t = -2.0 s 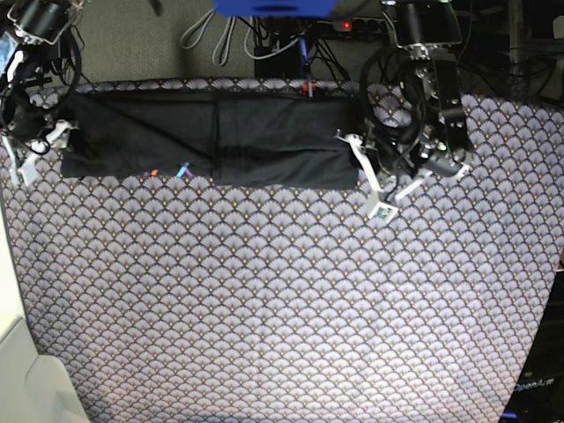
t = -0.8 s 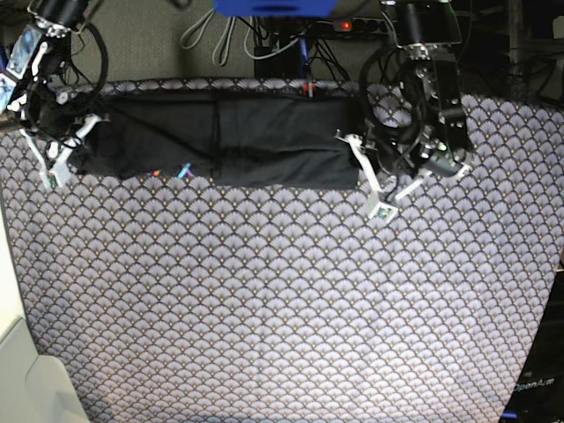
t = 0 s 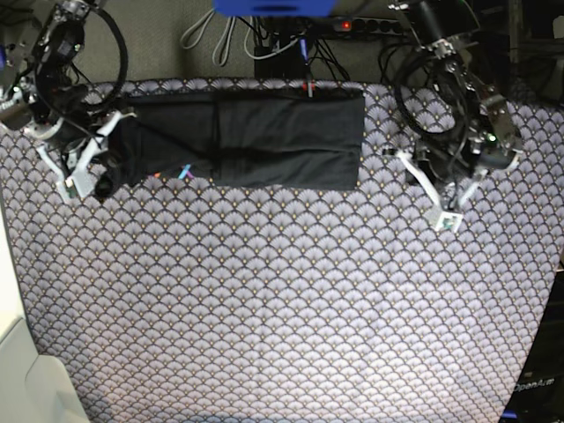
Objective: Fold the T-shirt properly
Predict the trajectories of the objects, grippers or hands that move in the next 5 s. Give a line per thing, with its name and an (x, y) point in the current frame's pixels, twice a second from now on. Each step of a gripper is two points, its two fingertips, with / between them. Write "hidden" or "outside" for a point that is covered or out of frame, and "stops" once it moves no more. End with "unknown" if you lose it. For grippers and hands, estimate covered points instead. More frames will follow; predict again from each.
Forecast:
black T-shirt with colorful print: (234, 141) (250, 141) (263, 140) (271, 140) (277, 140) (283, 139) stops
robot's left gripper: (411, 179)/(410, 179) (479, 166)/(478, 166) (497, 149)/(497, 149) (503, 147)/(503, 147) (507, 136)/(507, 137) (508, 135)/(507, 135) (513, 135)/(513, 135) (513, 136)/(513, 136) (514, 135)/(513, 135) (513, 132)/(513, 132) (513, 130)/(513, 130)
robot's right gripper: (121, 157)/(116, 158) (162, 157)/(158, 159) (219, 161)/(214, 164) (255, 162)/(251, 165) (291, 154)/(287, 159) (331, 148)/(328, 153) (332, 152)/(329, 156) (349, 142)/(329, 167) (327, 151)/(308, 179) (292, 157)/(291, 158) (281, 132)/(280, 133)

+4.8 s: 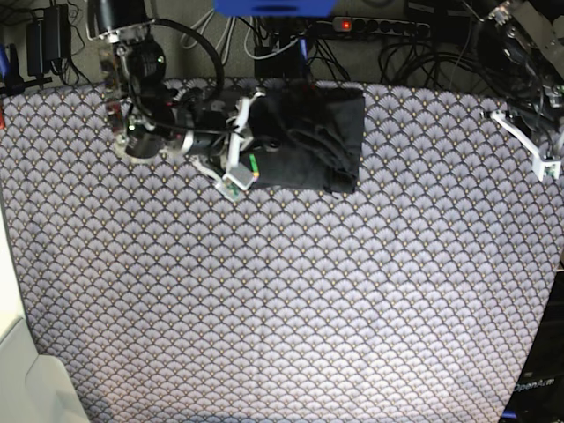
robot's left gripper: (513, 130)/(512, 130) (512, 123)/(512, 123) (521, 124)/(521, 124) (517, 124)/(517, 124) (517, 123)/(517, 123) (517, 123)/(516, 123) (519, 127)/(508, 127) (433, 182)/(416, 178) (366, 170)/(337, 160) (351, 158)/(323, 150) (340, 156)/(315, 153)
robot's right gripper: (281, 138)/(280, 139) (308, 135)/(307, 136) (325, 118)/(324, 119) (317, 126)/(308, 140) (318, 157)/(317, 159) (313, 167)/(312, 168) (297, 143)/(289, 158) (192, 159)/(179, 175) (176, 147)/(163, 163) stops

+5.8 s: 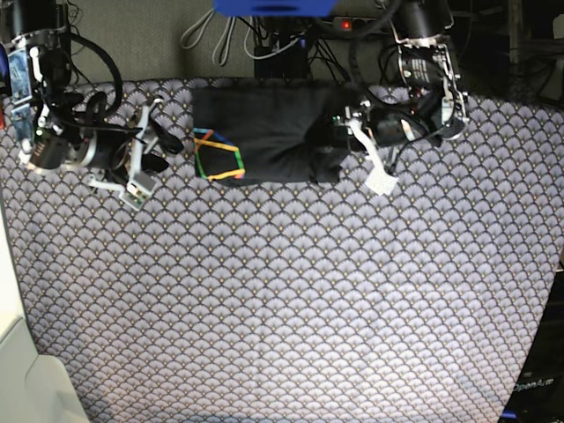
black T-shirt with colorful print: (269, 134) (267, 139) (263, 145) (255, 162) (243, 173) (230, 182) (219, 192) (219, 201) (220, 203) (221, 206) (222, 210)
robot's left gripper: (314, 143)/(311, 142) (312, 153)/(309, 153) (306, 169)/(303, 169) (288, 207)/(284, 205) (241, 218)/(237, 214) (209, 244)/(206, 239) (210, 249)/(208, 244) (208, 246)/(207, 241) (213, 259)/(212, 253) (214, 261)/(213, 252) (231, 297)/(215, 257)
robot's right gripper: (179, 147)/(166, 163) (178, 143)/(165, 159) (177, 144)/(165, 159) (122, 183)/(107, 195) (79, 191)/(63, 200) (68, 187)/(51, 195) stops

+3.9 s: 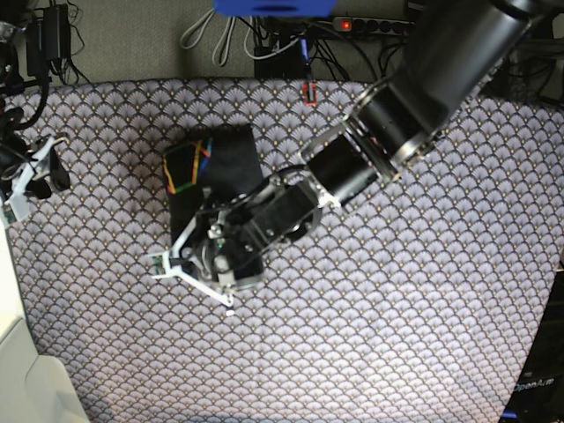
robot's left gripper: (209, 252)/(208, 247) (214, 259)/(213, 253) (223, 286)/(210, 245) (275, 276)/(274, 276) (286, 244)/(286, 244) (288, 248)/(288, 248) (289, 255)/(289, 255) (275, 266)/(275, 266) (278, 270)/(278, 270) (391, 193)/(391, 193) (400, 66)/(400, 66)
robot's right gripper: (68, 184)/(51, 192) (68, 184)/(52, 192) (68, 184)/(52, 192) (72, 187)/(56, 194) (125, 174)/(110, 180) (143, 167)/(128, 175) (170, 153)/(156, 162) (173, 137)/(159, 147) (132, 154)/(118, 162) (71, 138)/(70, 138) (53, 91)/(52, 91)

